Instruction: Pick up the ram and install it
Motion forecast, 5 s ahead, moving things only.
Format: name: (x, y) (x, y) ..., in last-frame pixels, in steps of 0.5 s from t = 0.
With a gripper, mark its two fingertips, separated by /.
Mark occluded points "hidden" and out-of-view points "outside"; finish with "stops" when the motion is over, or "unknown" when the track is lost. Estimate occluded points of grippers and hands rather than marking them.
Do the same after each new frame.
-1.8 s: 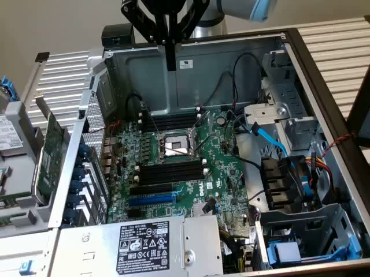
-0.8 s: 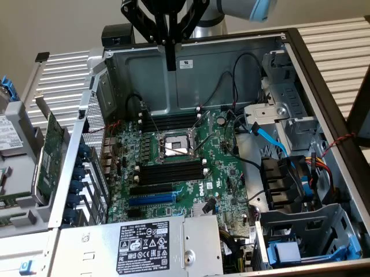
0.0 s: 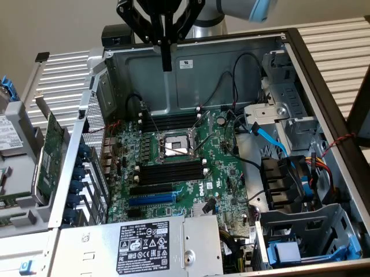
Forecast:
black robot gripper: (165, 71)/(170, 70) (152, 73)/(156, 72) (139, 75)/(143, 74) (125, 77)/(129, 76) (111, 78)/(116, 78) (98, 80)/(102, 80) (84, 83)/(88, 82) (70, 85)/(74, 84) (56, 88)/(61, 87) (42, 90)/(47, 89) outside

